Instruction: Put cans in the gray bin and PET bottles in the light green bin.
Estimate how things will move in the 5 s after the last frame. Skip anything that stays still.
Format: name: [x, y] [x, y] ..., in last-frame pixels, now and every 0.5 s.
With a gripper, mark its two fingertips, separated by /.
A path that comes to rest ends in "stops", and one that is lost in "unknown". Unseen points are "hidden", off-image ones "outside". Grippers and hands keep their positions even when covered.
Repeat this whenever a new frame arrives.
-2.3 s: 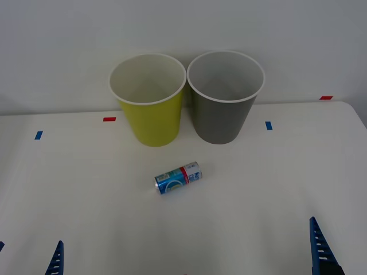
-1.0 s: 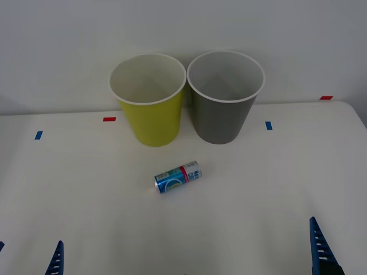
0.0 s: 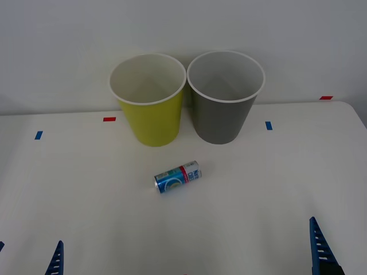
robot's left gripper: [58, 244]/[4, 245] [62, 251]/[10, 249] [83, 250]/[40, 228] [104, 243]/[70, 213] [129, 229]/[100, 196] [143, 213]/[119, 178] [164, 213]/[145, 177] [167, 208]/[151, 171] [178, 199]/[163, 163] [180, 194]/[166, 159] [181, 193]/[167, 160]

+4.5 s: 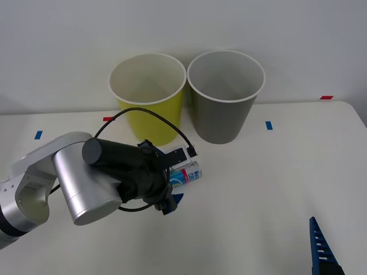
blue and white soda can: [178, 177] [178, 177] [178, 177] [178, 177] [178, 177] [178, 177] [178, 177] [179, 178] [180, 179] [181, 177] [184, 168]
robot's left gripper: [180, 195]/[166, 159] [181, 193]/[167, 159] [182, 195]/[169, 162] [184, 190]/[172, 158] [182, 191]/[172, 158] [187, 194]/[176, 162] [187, 193]/[174, 162] [188, 194]/[175, 164] [187, 191]/[175, 166] [184, 182]/[182, 180] [189, 178]/[189, 178]

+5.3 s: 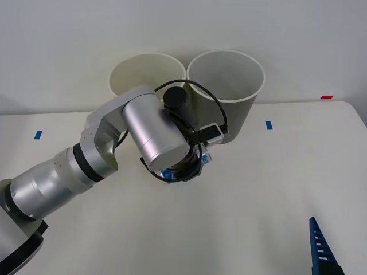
blue and white soda can: [186, 163] [183, 146] [177, 124] [167, 108] [153, 77] [148, 33] [176, 17] [211, 10] [232, 10] [233, 16] [234, 20]
robot's left gripper: [191, 166]/[190, 165] [191, 146]/[191, 146] [185, 125]/[184, 125] [175, 107]/[175, 106] [163, 74]/[162, 74] [156, 23]/[155, 23] [186, 4]/[185, 4] outside [242, 1]/[241, 1] [238, 6]/[237, 5] [245, 11]/[244, 11]

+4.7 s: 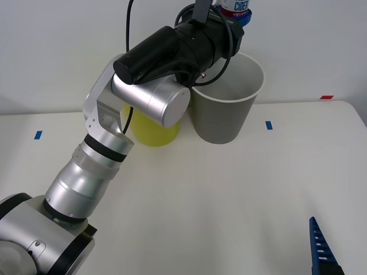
blue and white soda can: [232, 18] [235, 22] [239, 26] [227, 72] hidden hidden hidden hidden hidden hidden hidden
robot's left gripper: [240, 9]/[240, 9] [244, 13]/[243, 13] [247, 16]/[246, 16] [254, 20]/[233, 12] [263, 23]/[222, 8] [255, 16]/[212, 2] [213, 26]/[170, 8] [154, 39]/[109, 24] [84, 66]/[36, 56] [56, 106]/[6, 101] [48, 156]/outside

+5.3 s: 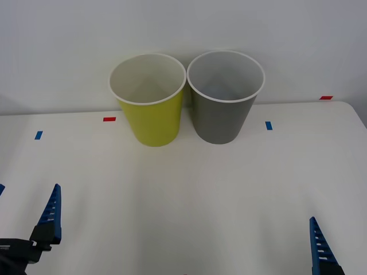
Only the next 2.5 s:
robot's left gripper: [55, 184]/[4, 183] [50, 213]/outside [45, 238]/outside stops

